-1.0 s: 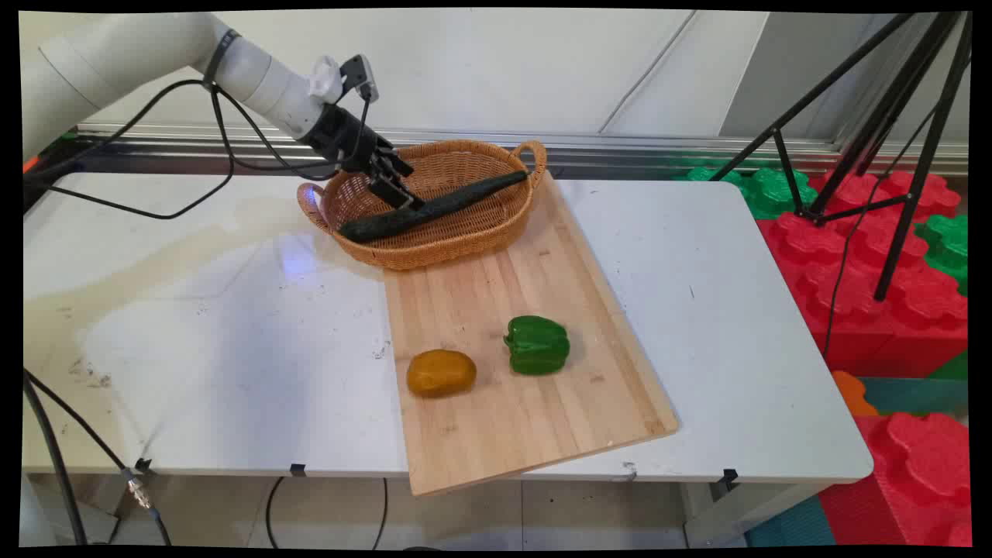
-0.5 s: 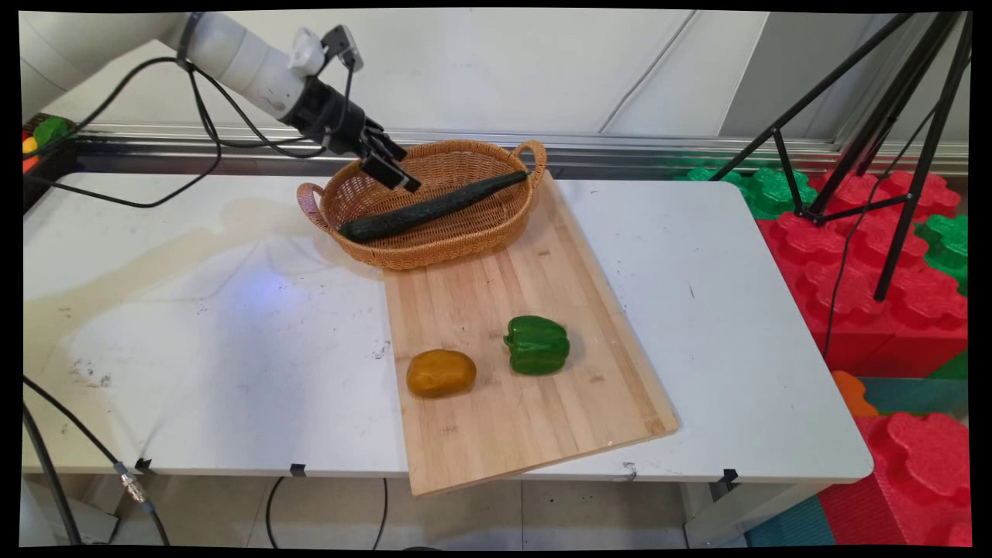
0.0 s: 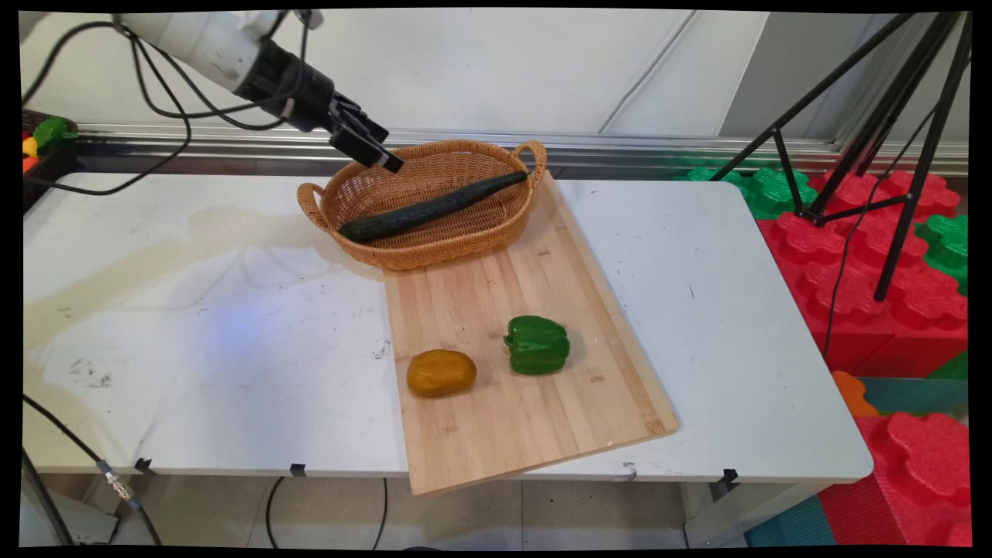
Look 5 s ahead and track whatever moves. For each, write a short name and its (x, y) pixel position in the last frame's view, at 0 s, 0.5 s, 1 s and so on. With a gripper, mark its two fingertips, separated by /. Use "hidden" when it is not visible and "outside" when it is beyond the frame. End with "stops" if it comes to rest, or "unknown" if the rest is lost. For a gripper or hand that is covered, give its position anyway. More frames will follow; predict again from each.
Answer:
robot gripper: (397, 167)/(384, 135) (371, 164)/(361, 132) (355, 170)/(350, 137) (355, 218)/(358, 178) (362, 292)/(375, 242) (380, 347)/(397, 291) (407, 383)/(422, 326) (427, 399)/(439, 342) (439, 400)/(446, 348) (447, 393)/(448, 348) (448, 383)/(448, 338)

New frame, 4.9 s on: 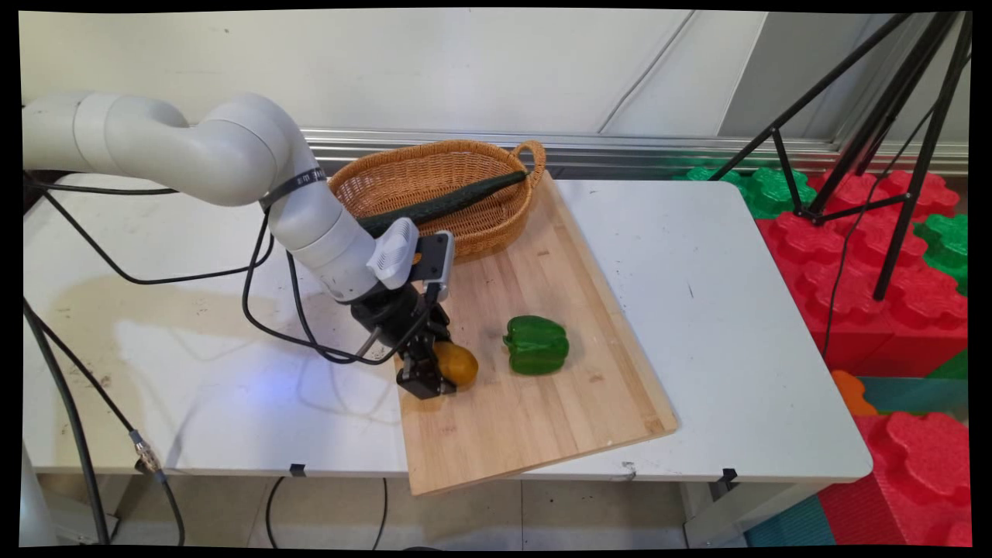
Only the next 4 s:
yellow-brown potato: (445, 364) (439, 341) (424, 299) (409, 257) (395, 192) (380, 151) (374, 146) (376, 168) (378, 184)
robot gripper: (449, 389)/(449, 344) (445, 367)/(444, 321) (431, 326)/(430, 281) (417, 284)/(415, 239) (403, 220)/(400, 180) (389, 177)/(383, 142) (385, 168)/(379, 137) (387, 187)/(382, 157) (389, 200)/(384, 171)

